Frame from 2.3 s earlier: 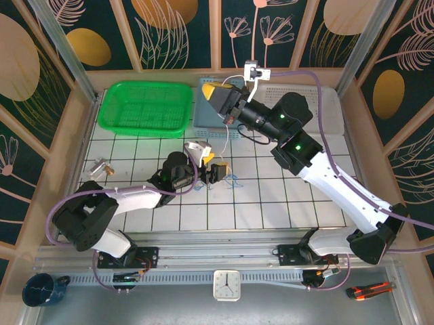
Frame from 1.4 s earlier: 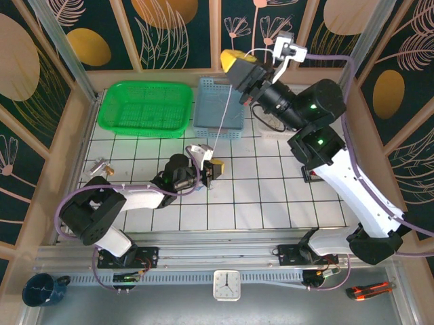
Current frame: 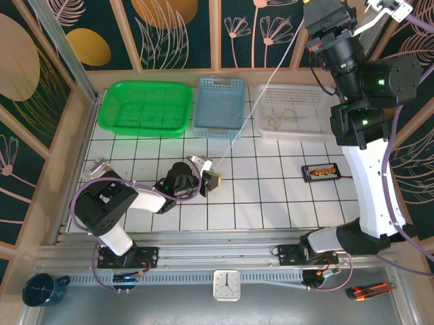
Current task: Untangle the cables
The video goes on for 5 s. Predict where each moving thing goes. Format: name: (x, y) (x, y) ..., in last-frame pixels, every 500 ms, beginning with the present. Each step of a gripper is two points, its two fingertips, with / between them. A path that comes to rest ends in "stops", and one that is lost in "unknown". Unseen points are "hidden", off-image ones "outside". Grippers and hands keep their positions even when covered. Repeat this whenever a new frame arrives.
white cable: (273, 74) (269, 86) (263, 88) (306, 77) (326, 88) (297, 84) (265, 90) (267, 94) (258, 98) (245, 102) (234, 112)
blue cable: (209, 174) (210, 174) (210, 174) (236, 166) (314, 170) (260, 167) (233, 169) (266, 181) (254, 183) (227, 181) (221, 180)
robot's left gripper: (219, 177)/(220, 177) (217, 178)/(221, 180) (217, 177)/(221, 180) (217, 178)/(221, 181) (217, 178)/(221, 181) (217, 172)/(227, 178) (219, 171)/(229, 178) (219, 174)/(229, 180) (225, 169)/(235, 177) (227, 161)/(236, 171) (232, 159)/(237, 164)
robot's right gripper: outside outside outside outside outside outside outside outside (248, 6)/(248, 6) (224, 34)/(224, 34) (222, 40)/(222, 40)

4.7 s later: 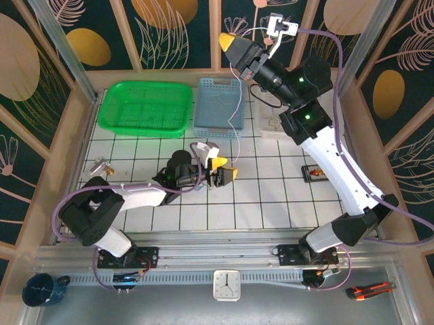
white cable: (239, 104) (231, 120) (226, 131) (223, 135) (224, 139) (224, 137) (225, 137) (225, 136) (226, 139) (226, 144) (220, 144)
blue cable: (217, 180) (220, 182) (222, 176) (227, 163) (228, 169) (222, 169) (220, 170) (227, 165) (229, 169) (223, 183) (203, 190)
robot's left gripper: (227, 161)/(237, 170) (235, 161)/(235, 161) (231, 142)/(231, 142) (233, 127)/(234, 127) (238, 132)/(238, 132) (240, 130)/(240, 130) (241, 130)/(241, 130) (241, 129)/(241, 129) (241, 130)/(241, 130) (234, 126)/(242, 129) (234, 130)/(234, 130)
robot's right gripper: (221, 38)/(221, 38) (231, 51)/(231, 51) (261, 116)/(261, 116) (251, 140)/(251, 140) (239, 145)/(239, 145) (235, 147)/(237, 146) (234, 147)/(236, 146) (232, 149)/(235, 147) (229, 143)/(229, 143) (246, 134)/(246, 134) (244, 141)/(244, 141)

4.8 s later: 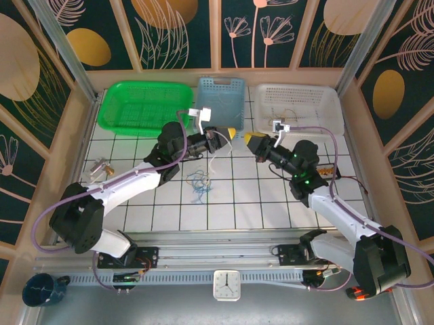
white cable: (220, 145) (219, 143) (218, 141) (219, 139) (221, 140) (230, 137) (235, 132) (239, 126) (243, 120) stops
blue cable: (200, 192) (208, 186) (207, 181) (215, 181) (208, 175) (218, 168) (225, 163) (228, 158) (232, 152) (244, 152) (234, 152)
robot's left gripper: (234, 130)/(234, 130) (235, 125)/(236, 125) (240, 123)/(240, 123) (240, 122)/(240, 122) (240, 120)/(240, 120) (235, 122)/(242, 122) (233, 130)/(241, 132) (232, 143)/(244, 146) (220, 154)/(233, 159) (216, 157)/(227, 162) (220, 154)/(231, 161)
robot's right gripper: (246, 135)/(246, 135) (233, 150)/(239, 145) (220, 153)/(227, 144) (208, 156)/(216, 146) (213, 144)/(213, 144) (231, 134)/(231, 133) (245, 130)/(246, 130) (248, 128)/(248, 128) (249, 115)/(250, 115) (249, 110)/(249, 110) (248, 111)/(248, 111)

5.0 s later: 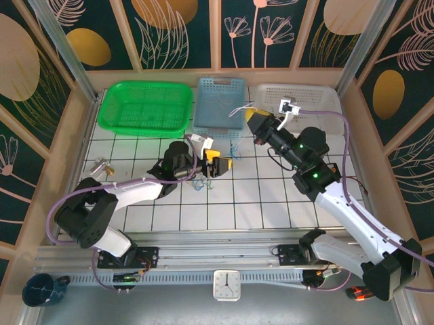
white cable: (244, 117) (233, 123) (240, 113) (243, 97) (231, 88) (225, 101) (224, 107) (224, 110) (228, 111) stops
blue cable: (234, 152) (220, 165) (221, 158) (215, 155) (206, 156) (205, 155) (205, 156) (205, 155) (206, 152) (207, 148) (205, 144)
blue plastic basket: (219, 108) (219, 108) (219, 108) (219, 108) (219, 108) (219, 108) (219, 108) (221, 108) (228, 109) stops
robot's left gripper: (220, 154)/(231, 161) (226, 155)/(234, 164) (227, 153)/(227, 153) (212, 159)/(212, 159) (204, 156)/(204, 156) (203, 156)/(203, 156) (203, 157)/(203, 157) (204, 157)/(204, 157) (205, 154)/(205, 154) (204, 149)/(204, 149) (203, 145)/(203, 145)
robot's right gripper: (248, 111)/(248, 111) (237, 116)/(237, 116) (234, 114)/(235, 114) (267, 86)/(267, 86) (234, 84)/(234, 84) (216, 96)/(227, 100) (213, 83)/(228, 84) (212, 106)/(229, 104) (216, 83)/(232, 85) (227, 124)/(237, 126) (215, 141)/(221, 143)

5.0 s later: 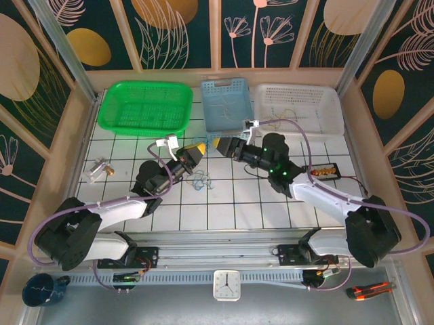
blue cable: (205, 144) (205, 144) (214, 142) (237, 142) (239, 142) (233, 137) (223, 138) (214, 139) (211, 139) (220, 138) (241, 134)
robot's left gripper: (203, 145)/(203, 145) (203, 144)/(203, 144) (195, 145)/(196, 145) (191, 150)/(197, 151) (206, 153)/(214, 156) (214, 156)/(221, 160) (220, 151)/(226, 157) (218, 147)/(225, 153) (218, 144)/(223, 148) (219, 145)/(219, 145) (211, 153)/(211, 153)
robot's right gripper: (215, 141)/(221, 143) (211, 143)/(214, 144) (230, 133)/(230, 133) (247, 128)/(247, 128) (244, 130)/(244, 130) (239, 126)/(239, 126) (233, 126)/(233, 126) (225, 130)/(225, 130) (221, 131)/(221, 131) (230, 127)/(230, 127) (281, 106)/(281, 106)

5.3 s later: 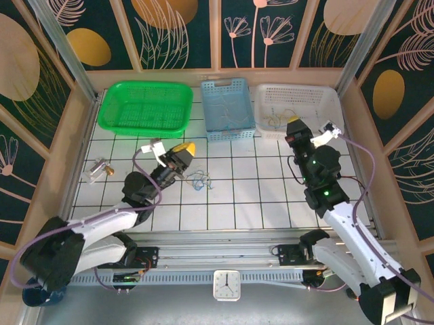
blue cable: (248, 132) (241, 135) (221, 122) (183, 105) (163, 98) (161, 100) (163, 116) stops
robot's left gripper: (193, 144)/(193, 144) (177, 137)/(177, 137) (170, 105)/(170, 105) (149, 75)/(149, 75) (138, 77)/(138, 77) (126, 94)/(134, 90) (126, 85)/(143, 76) (173, 136)/(189, 133) (186, 170)/(196, 170) (192, 175)/(199, 175) (200, 163)/(200, 163)
robot's right gripper: (292, 118)/(292, 118) (312, 134)/(312, 134) (283, 136)/(283, 136) (254, 125)/(262, 133) (246, 129)/(254, 137) (235, 141)/(245, 147) (234, 144)/(244, 148) (232, 154)/(244, 158) (224, 167)/(236, 169) stops

